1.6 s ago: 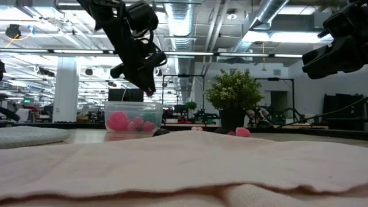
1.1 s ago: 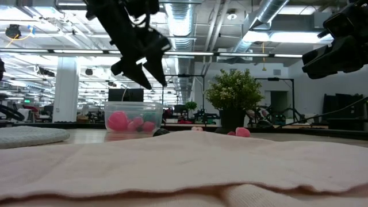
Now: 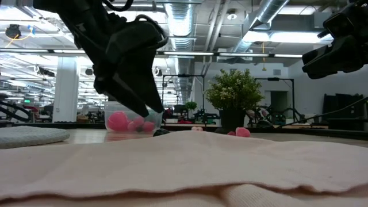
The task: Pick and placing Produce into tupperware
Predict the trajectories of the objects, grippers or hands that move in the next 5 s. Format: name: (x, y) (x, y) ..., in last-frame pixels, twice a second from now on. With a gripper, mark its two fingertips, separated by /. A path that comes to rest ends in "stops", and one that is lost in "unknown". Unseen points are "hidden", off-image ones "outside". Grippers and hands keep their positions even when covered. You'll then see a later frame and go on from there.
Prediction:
dark green toy produce: (162, 134) (162, 134) (161, 134) (160, 134) (154, 135) (155, 133) (151, 97) (145, 72) (141, 88) (139, 102) hidden
robot's left gripper: (148, 114)/(160, 110) (153, 122)/(168, 120) (153, 132)/(169, 132) (152, 135)/(166, 136) (150, 136)/(158, 137) (153, 135)/(159, 135) (150, 102)/(155, 102) (143, 69)/(147, 68) (140, 95)/(143, 94) (138, 101)/(146, 98) (154, 87)/(161, 83)

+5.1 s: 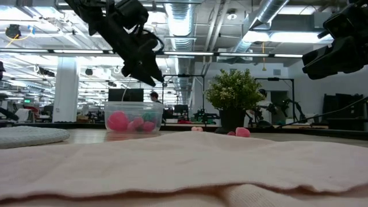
pale pink toy fruit: (197, 130) (197, 130) (197, 130) (197, 130) (197, 130) (197, 129) (191, 120) (168, 93) (142, 101) (148, 118) (148, 118)
robot's left gripper: (156, 85)/(163, 81) (178, 105)/(185, 101) (191, 122)/(199, 118) (191, 130)/(200, 127) (194, 131)/(203, 129) (198, 131)/(199, 130) (197, 118)/(198, 118) (164, 91)/(165, 91) (142, 100)/(146, 100) (162, 93)/(170, 90) (194, 114)/(203, 111)

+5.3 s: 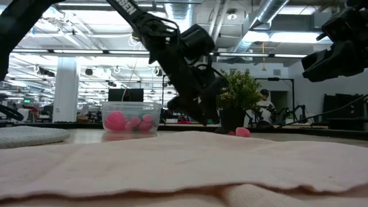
dark brown toy produce: (221, 132) (221, 132) (221, 132) (205, 118) (184, 102) (168, 89) hidden hidden hidden hidden hidden
small red toy fruit: (231, 135) (231, 135) (231, 135) (231, 135) (231, 135) (231, 135) (231, 135) (231, 135) hidden (200, 113) (167, 89)
robot's left gripper: (208, 124)/(219, 122) (215, 131)/(226, 130) (218, 132)/(221, 132) (210, 108)/(213, 108) (169, 81)/(169, 81) (179, 101)/(183, 98) (212, 125)/(229, 120) (222, 138)/(237, 135) (225, 143)/(232, 142) (211, 121)/(212, 121) (167, 87)/(168, 87)

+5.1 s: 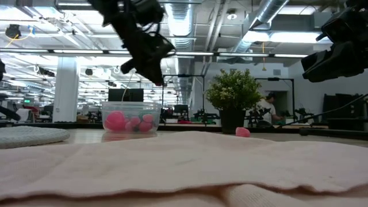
robot's left gripper: (161, 85)/(162, 85) (143, 97)/(149, 95) (162, 60)/(169, 55) (137, 29)/(138, 18) (127, 18)/(123, 6) (127, 19)/(123, 7) (127, 20)/(123, 8) (127, 23)/(124, 11) stops
robot's right gripper: (308, 77)/(304, 78) (308, 76)/(304, 77) (308, 77)/(304, 78) (308, 77)/(304, 78) (306, 77)/(301, 76) (293, 31)/(290, 34) outside (246, 44)/(247, 47) (243, 101)/(249, 106) (245, 133)/(249, 132) (241, 138)/(244, 138)

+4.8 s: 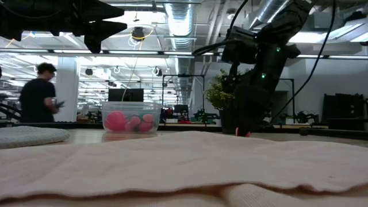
coral pink toy fruit: (243, 133) (242, 133) (199, 91) (160, 72) (142, 97) (140, 115) stops
robot's left gripper: (127, 24)/(124, 13) (127, 24)/(124, 13) (127, 23)/(124, 11) (126, 15)/(123, 1) (123, 8)/outside (123, 10)/outside (123, 13)/outside (123, 15)/(119, 0) (124, 18)/(120, 4) stops
robot's right gripper: (240, 140)/(244, 139) (241, 135)/(243, 136) (203, 101)/(205, 103) (151, 65)/(153, 68) (136, 70)/(142, 79) (170, 70)/(178, 78) (214, 50)/(221, 56) (254, 37)/(265, 43) (285, 79)/(301, 80) (286, 109)/(302, 109) (290, 121)/(307, 121)

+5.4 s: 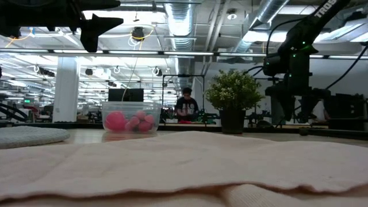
potted green plant: (233, 101) (236, 101) (241, 101) stops
robot's left gripper: (124, 19)/(121, 4) (124, 19)/(121, 5) (124, 23)/(122, 9) (124, 24)/(122, 10) (124, 24)/(122, 10) (124, 26)/(121, 12) stops
robot's right gripper: (289, 122)/(305, 122) (303, 117)/(313, 113) (295, 104)/(305, 101) (306, 85)/(321, 83) (307, 94)/(325, 93) (293, 107)/(313, 109) (297, 114)/(319, 116) (301, 126)/(323, 127) (300, 130)/(322, 132) (296, 130)/(316, 133) (296, 131)/(316, 135)

